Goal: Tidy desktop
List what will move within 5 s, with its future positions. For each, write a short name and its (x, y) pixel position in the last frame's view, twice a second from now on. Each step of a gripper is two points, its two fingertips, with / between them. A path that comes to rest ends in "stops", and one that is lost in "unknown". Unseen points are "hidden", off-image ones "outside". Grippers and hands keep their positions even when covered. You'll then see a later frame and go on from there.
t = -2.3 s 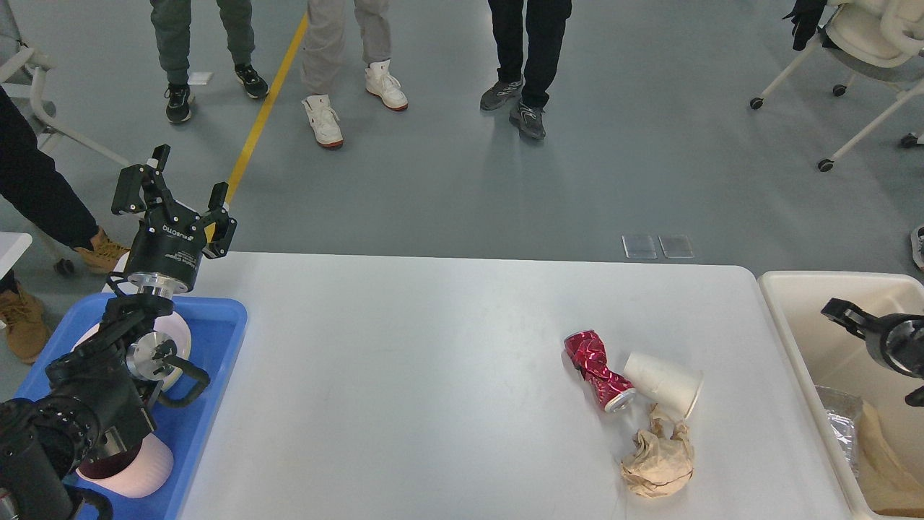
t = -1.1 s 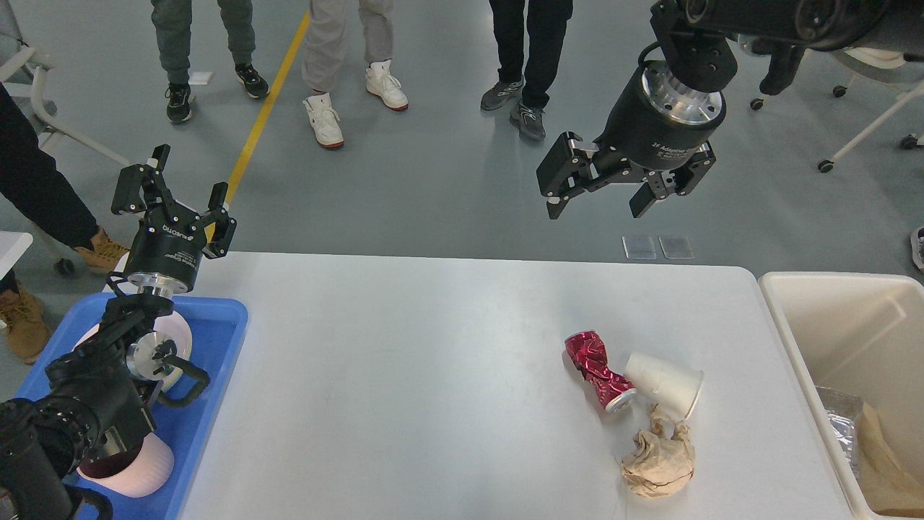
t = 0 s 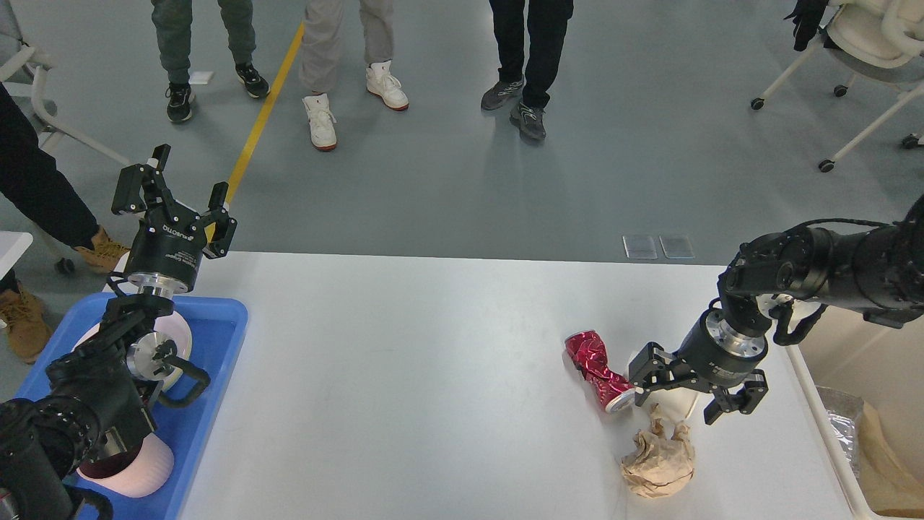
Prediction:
crumpled brown paper: (658, 456) (660, 460) (665, 469) (673, 453) (681, 373) (690, 221) (803, 232) (889, 348) (845, 414) (826, 400) (826, 400)
robot's right gripper: (632, 394)/(694, 410) (634, 424)/(695, 444) (651, 448)/(673, 457) (676, 456)/(676, 456) (695, 342)/(695, 342) (700, 174)/(700, 174) (845, 195)/(845, 195) (923, 312)/outside (906, 332)/outside (770, 231)/(825, 257) (667, 191)/(725, 215)

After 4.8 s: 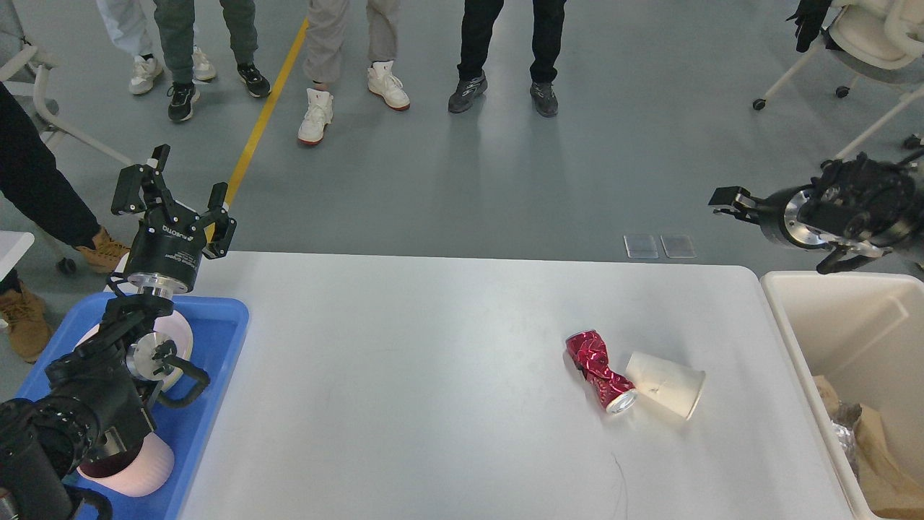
crushed red can: (599, 371) (599, 371) (599, 371) (599, 371) (599, 371) (598, 371) (603, 370) (598, 342) (666, 266) (742, 186) (856, 209)
white paper cup: (664, 384) (664, 384) (665, 385) (667, 385) (668, 386) (695, 421) (697, 429) (691, 388) stops
robot's right gripper: (703, 195)/(756, 221) (642, 185)/(705, 207) (600, 251)/(660, 259) (576, 338)/(629, 323) (574, 358)/(622, 343) (577, 363)/(614, 349) (584, 369)/(607, 360) (588, 343)/(589, 342) (616, 221)/(617, 221) (674, 117)/(677, 117) (856, 211)/(867, 213)

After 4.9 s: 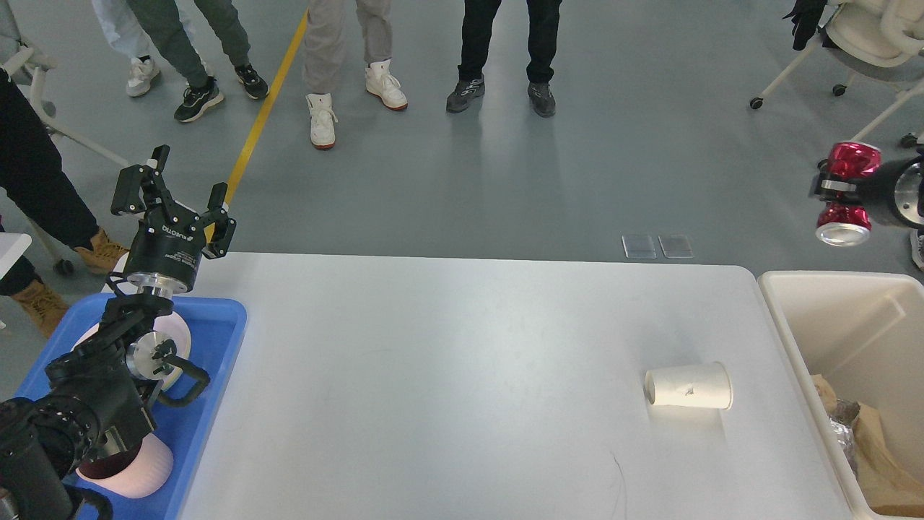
crushed red can: (847, 194) (917, 334) (845, 418) (834, 430) stops
white paper cup: (689, 386) (694, 410) (694, 412) (693, 395) (695, 405) (693, 399) (692, 400) (693, 399) (693, 402) (691, 399) (689, 393)
robot's right gripper: (841, 196)/(850, 198) (892, 312)/outside (871, 329)/outside (770, 277)/(827, 308) (724, 174)/(790, 199) (708, 157)/(772, 182) (704, 243)/(749, 285) (655, 338)/(699, 388) (660, 353)/(691, 401) (673, 363)/(700, 409) (679, 365)/(703, 412)

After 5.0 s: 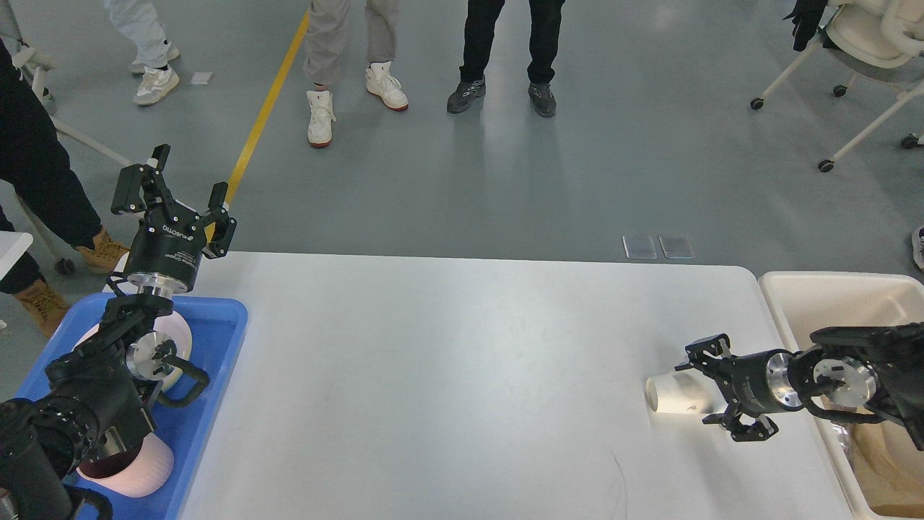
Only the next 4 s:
white paper cup: (689, 393) (690, 399) (703, 355) (751, 171) (837, 183) (916, 303) (864, 352) (817, 385) (806, 373)
robot's right gripper: (679, 363)/(703, 410) (685, 387)/(687, 391) (702, 354)/(702, 354) (748, 167)/(748, 167) (847, 176)/(847, 176) outside (917, 314)/outside (881, 242)/(893, 298) (835, 76)/(790, 130)

